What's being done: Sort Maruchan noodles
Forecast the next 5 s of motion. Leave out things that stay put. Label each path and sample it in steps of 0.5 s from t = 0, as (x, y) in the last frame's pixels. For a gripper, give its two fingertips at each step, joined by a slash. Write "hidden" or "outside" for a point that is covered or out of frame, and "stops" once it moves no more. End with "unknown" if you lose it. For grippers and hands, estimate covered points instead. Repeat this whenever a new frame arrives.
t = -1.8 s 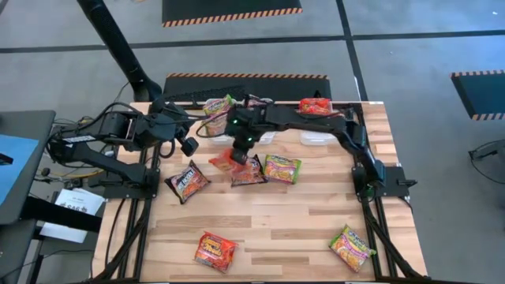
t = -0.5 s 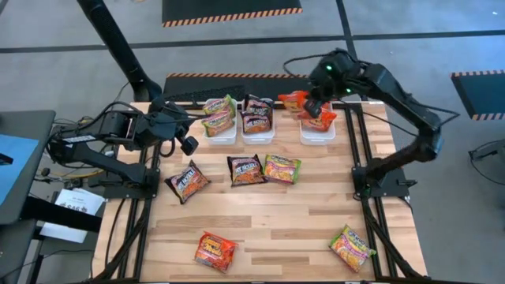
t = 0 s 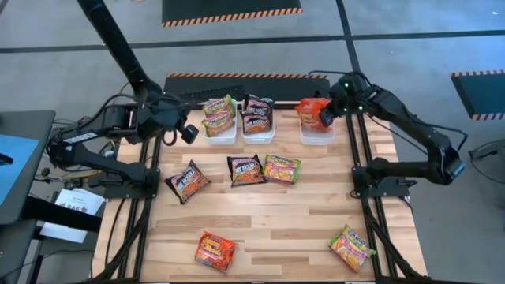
red noodle packet: (314, 114) (314, 126) stops
robot's left gripper: (190, 109)/(190, 109) (187, 104)/(187, 104) (186, 103)/(186, 103) (186, 103)/(186, 103) (186, 103)/(186, 103) (186, 103)/(186, 103) (188, 106)/(188, 106) (186, 118)/(189, 121) (181, 129)/(188, 134) (186, 150)/(192, 156) (190, 158)/(195, 165)
robot's right gripper: (320, 110)/(320, 110) (322, 118)/(323, 117) (322, 120)/(326, 118) (320, 128)/(326, 126) (314, 138)/(319, 136) (314, 132)/(319, 130) (314, 131)/(319, 129) (312, 136)/(317, 134) (309, 151)/(314, 149) (309, 176)/(313, 174) (318, 205)/(324, 202)

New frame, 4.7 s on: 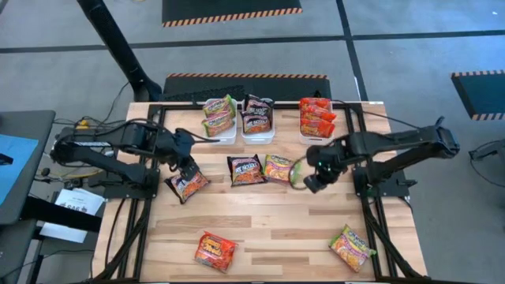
black noodle packet: (187, 182) (187, 182) (187, 182) (186, 182) (189, 180) (197, 183) (202, 185) (202, 185) (203, 185) (210, 185) (205, 188)
robot's left gripper: (190, 156)/(195, 162) (188, 161)/(193, 167) (188, 172)/(194, 178) (187, 181)/(193, 185) (185, 180)/(190, 183) (196, 185)/(196, 185) (208, 183)/(208, 183) (207, 187)/(207, 188) (207, 181)/(210, 184) (206, 185)/(210, 189) (206, 188)/(206, 188)
robot's right gripper: (312, 190)/(317, 187) (320, 208)/(326, 205) (321, 210)/(327, 207) (320, 208)/(325, 205) (318, 205)/(324, 202) (316, 201)/(322, 199) (312, 195)/(317, 193) (304, 192)/(309, 189) (304, 191)/(309, 189) (304, 191)/(309, 189) (300, 184)/(305, 182)

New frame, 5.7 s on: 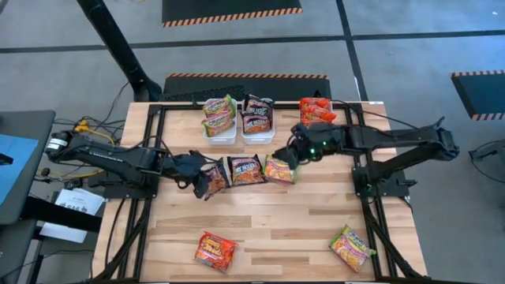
robot's left gripper: (212, 180)/(212, 180) (213, 178)/(213, 178) (213, 178)/(213, 178) (213, 178)/(213, 178) (215, 174)/(215, 174) (210, 179)/(210, 180) (201, 183)/(202, 184) (203, 184)/(204, 186) (209, 189)/(211, 190) (212, 193)/(212, 194) (215, 194)/(215, 194)
robot's right gripper: (272, 155)/(275, 152) (247, 159)/(252, 157) (231, 170)/(235, 171) (218, 176)/(222, 177) (219, 178)/(221, 177) (221, 185)/(224, 185) (234, 202)/(241, 200) (233, 192)/(240, 189) (229, 194)/(236, 193) (226, 188)/(232, 187) (226, 185)/(227, 185)

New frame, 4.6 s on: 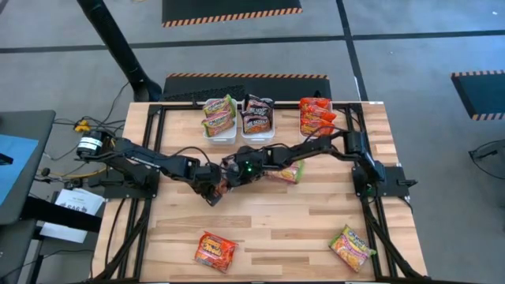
black noodle packet: (219, 183) (218, 184) (226, 166) (237, 145) (253, 129) (256, 115) (253, 119) stops
robot's left gripper: (213, 194)/(213, 194) (215, 194)/(215, 195) (216, 192)/(216, 193) (230, 179)/(230, 179) (230, 140)/(230, 141) (226, 125)/(226, 125) (224, 123)/(224, 123) (220, 122)/(220, 123) stops
robot's right gripper: (225, 186)/(232, 185) (226, 186)/(226, 186) (233, 178)/(233, 177) (240, 147)/(241, 147) (259, 126)/(259, 126) (259, 112)/(259, 112) (260, 121)/(261, 121) (258, 115)/(258, 115) (256, 116)/(256, 116) (251, 110)/(251, 110) (260, 124)/(260, 123)

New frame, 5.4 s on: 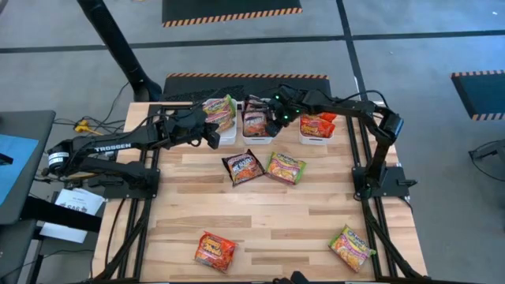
robot's left gripper: (219, 124)/(219, 125) (219, 124)/(219, 124) (219, 124)/(219, 124) (219, 125)/(219, 125) (218, 125)/(218, 125) (218, 128)/(218, 128) (222, 132)/(223, 133) (225, 141)/(227, 144) (225, 146)/(227, 149) stops
robot's right gripper: (266, 130)/(269, 127) (263, 112)/(268, 107) (257, 123)/(261, 119) (258, 134)/(263, 130) (258, 136)/(263, 132) (260, 128)/(265, 123) (265, 136)/(269, 132) (283, 170)/(288, 163) (293, 188)/(298, 178) (284, 185)/(289, 174) (286, 180)/(290, 170)

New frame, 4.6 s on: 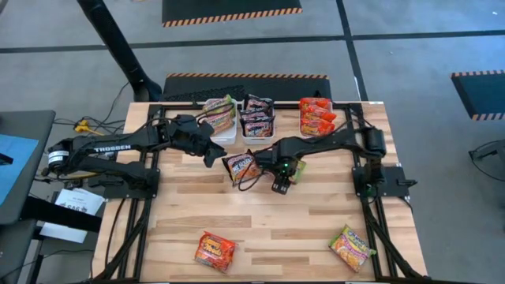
green and pink noodle packet: (286, 168) (286, 165) (284, 166) (284, 172) (286, 183) (288, 191) (288, 191) (288, 191) (285, 194) (282, 199) (278, 189)
robot's right gripper: (285, 183)/(289, 172) (284, 179)/(289, 169) (284, 175)/(285, 175) (286, 180)/(286, 179) (283, 185)/(283, 185) (281, 182)/(283, 178) (309, 185)/(312, 178) (296, 180)/(299, 176) (292, 184)/(296, 176) (293, 194)/(297, 188) (287, 195)/(287, 195)

